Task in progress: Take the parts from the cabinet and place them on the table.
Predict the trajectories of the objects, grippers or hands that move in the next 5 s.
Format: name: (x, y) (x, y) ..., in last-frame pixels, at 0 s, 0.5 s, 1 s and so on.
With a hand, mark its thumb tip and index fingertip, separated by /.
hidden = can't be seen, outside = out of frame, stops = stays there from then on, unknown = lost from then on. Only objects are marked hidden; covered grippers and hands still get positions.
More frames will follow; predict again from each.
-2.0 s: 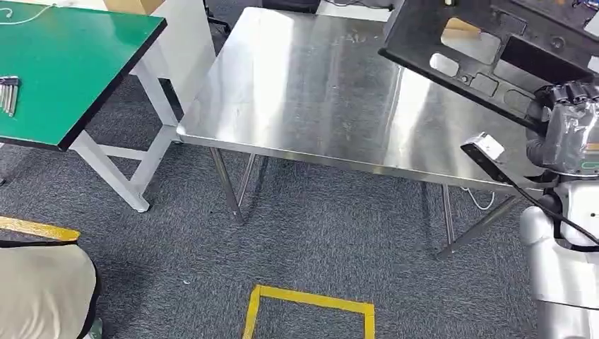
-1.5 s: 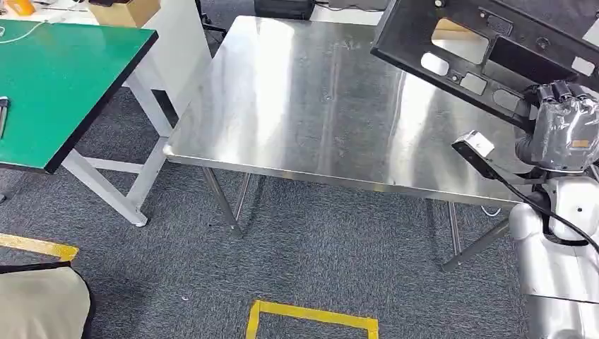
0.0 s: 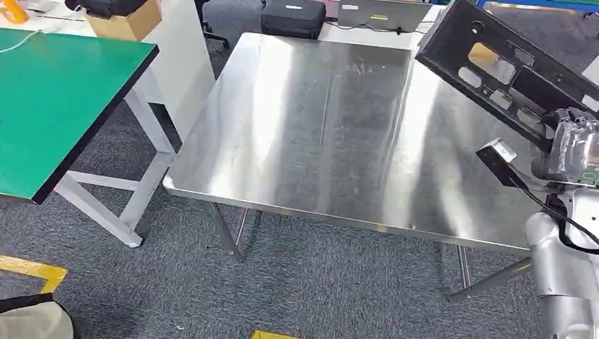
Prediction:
black plastic license plate holder: (538, 93) (501, 128) (463, 147) (423, 160) (412, 169) (410, 171) (414, 173) (418, 174) (413, 169) (409, 149) (406, 128)
right robot hand: (547, 127)/(556, 111) (504, 151)/(513, 133) (464, 161)/(474, 137) (424, 168)/(438, 137) (404, 173)/(417, 144) (402, 167)/(423, 126) (405, 182)/(452, 130) (395, 205)/(462, 155) (370, 214)/(437, 165) (363, 219)/(427, 165) (359, 225)/(423, 171)

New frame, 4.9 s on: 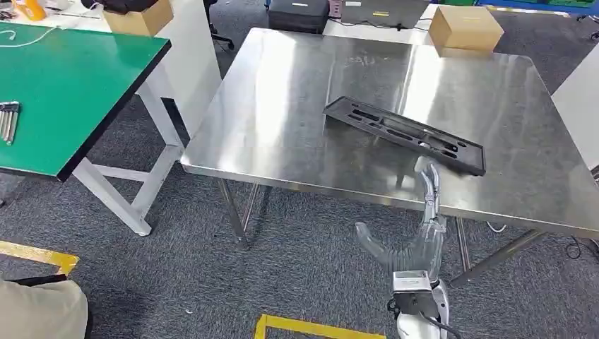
black plastic license plate holder: (405, 134) (406, 107) (396, 88) (396, 70) (385, 57) (368, 43) (359, 29) (352, 14) (344, 13) (343, 16) (354, 15)
right robot hand: (358, 224)/(422, 169) (362, 228)/(426, 177) (371, 237)/(435, 188) (390, 244)/(455, 200) (405, 249)/(465, 211) (405, 283)/(436, 283) outside outside outside outside outside

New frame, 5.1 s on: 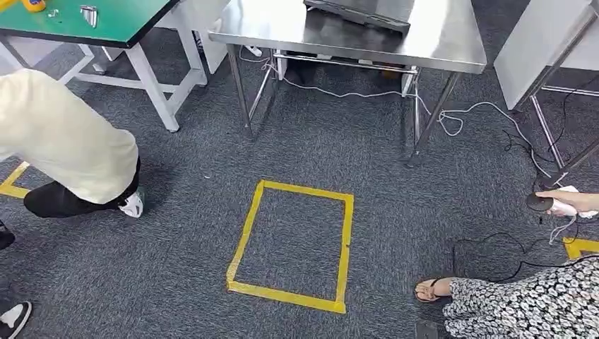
black plastic license plate holder: (357, 15) (406, 19) (446, 25) (518, 45) (563, 58) (593, 64) hidden hidden hidden hidden hidden
robot's right hand: outside outside outside outside outside (407, 336) outside outside outside stops

